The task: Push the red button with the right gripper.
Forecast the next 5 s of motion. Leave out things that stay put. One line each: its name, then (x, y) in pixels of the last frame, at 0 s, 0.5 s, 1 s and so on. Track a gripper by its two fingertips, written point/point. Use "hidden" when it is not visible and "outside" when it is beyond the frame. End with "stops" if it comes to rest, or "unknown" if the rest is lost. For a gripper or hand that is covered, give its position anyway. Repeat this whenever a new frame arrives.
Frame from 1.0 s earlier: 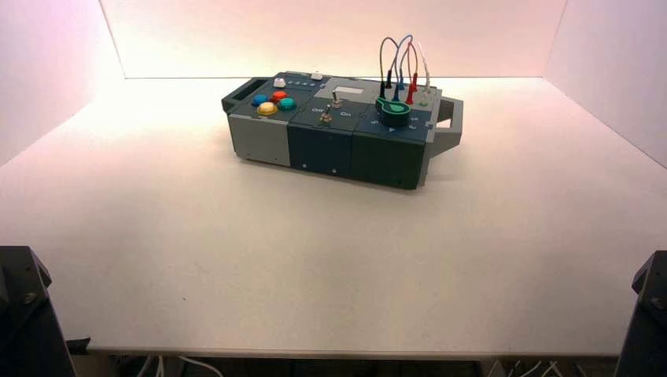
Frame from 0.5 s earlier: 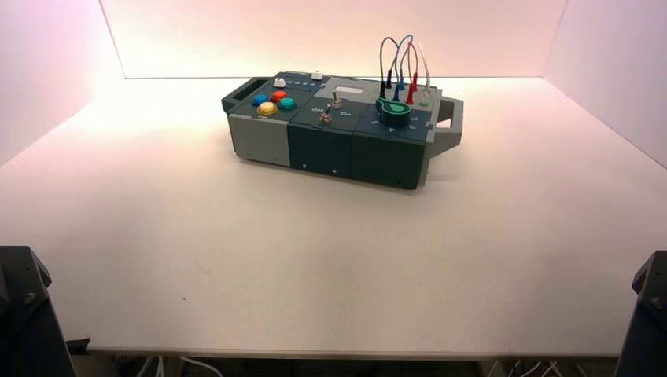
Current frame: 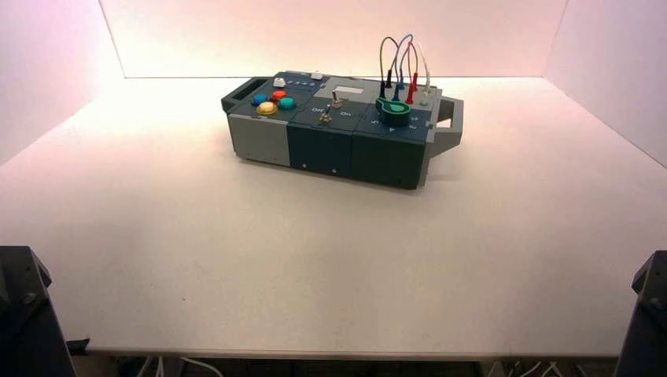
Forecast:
right gripper: outside outside outside outside outside (329, 36)/(332, 37) (304, 52)/(307, 53) (291, 64)/(295, 65) (283, 82)/(286, 82) (281, 90)/(284, 90) (283, 93)/(287, 93)

